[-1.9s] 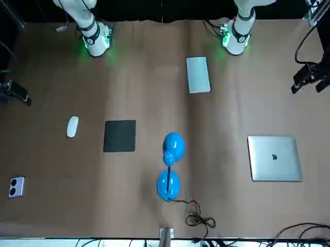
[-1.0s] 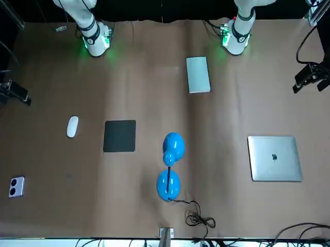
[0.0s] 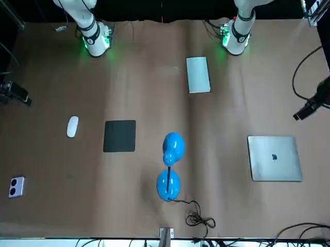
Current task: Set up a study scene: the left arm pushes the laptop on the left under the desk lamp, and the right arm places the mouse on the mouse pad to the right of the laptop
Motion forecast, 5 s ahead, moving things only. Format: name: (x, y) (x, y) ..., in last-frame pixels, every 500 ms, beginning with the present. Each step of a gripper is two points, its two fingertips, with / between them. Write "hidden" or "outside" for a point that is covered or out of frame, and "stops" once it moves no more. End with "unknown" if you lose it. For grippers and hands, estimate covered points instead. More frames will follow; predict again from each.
white computer mouse: (73, 127) (73, 127) (73, 127) (73, 127) (73, 127) (73, 127) (73, 126) (76, 133) (87, 136) (101, 137) (116, 137)
silver laptop: (275, 158) (275, 158) (275, 158) (275, 158) (275, 158) (275, 158) (275, 158) (274, 159) (269, 160) (261, 161) (253, 162)
left gripper: (31, 102)/(28, 105) (41, 113)/(38, 116) (56, 122)/(52, 125) (72, 125)/(63, 125) (78, 128)/(67, 126) (79, 127)/(68, 126) (79, 127)/(68, 126) (82, 133)/(71, 132) (93, 136)/(82, 135) (107, 136)/(96, 135) (121, 136)/(110, 136)
right gripper: (295, 117)/(302, 119) (306, 135)/(315, 140) (311, 137)/(313, 158) (301, 149)/(304, 169) (298, 150)/(301, 170) (297, 149)/(301, 169) (297, 148)/(301, 167) (297, 149)/(301, 168) (291, 150)/(295, 170) (282, 150)/(286, 171) (273, 151)/(277, 172)

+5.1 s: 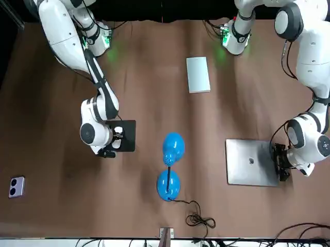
silver laptop: (252, 163) (240, 161) (227, 160) (214, 157) (200, 154) (188, 152) (181, 151) (175, 150) (170, 148) (167, 147) (167, 147)
blue desk lamp: (171, 166) (171, 166) (171, 166) (171, 166) (169, 168) (166, 172) stops
left gripper: (123, 136)/(112, 136) (121, 137)/(111, 136) (119, 137)/(110, 137) (85, 139)/(80, 141) (51, 125)/(49, 129) (34, 104)/(31, 107) (32, 93)/(29, 97) stops
right gripper: (272, 151)/(276, 172) (260, 150)/(264, 171) (248, 148)/(251, 169) (234, 143)/(237, 165) (220, 140)/(223, 161) (210, 137)/(212, 158) (202, 135)/(204, 156) (197, 134)/(199, 155) (192, 133)/(194, 154) (190, 133)/(192, 154) (200, 136)/(201, 157)

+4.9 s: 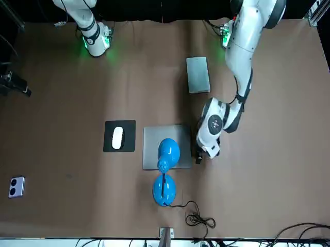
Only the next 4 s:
right gripper: (195, 135)/(197, 156) (214, 141)/(213, 161) (231, 146)/(239, 147) (258, 144)/(275, 142) (274, 138)/(295, 137) (288, 114)/(313, 113) (296, 92)/(323, 93) (295, 86)/(322, 86) (293, 85)/(319, 85)

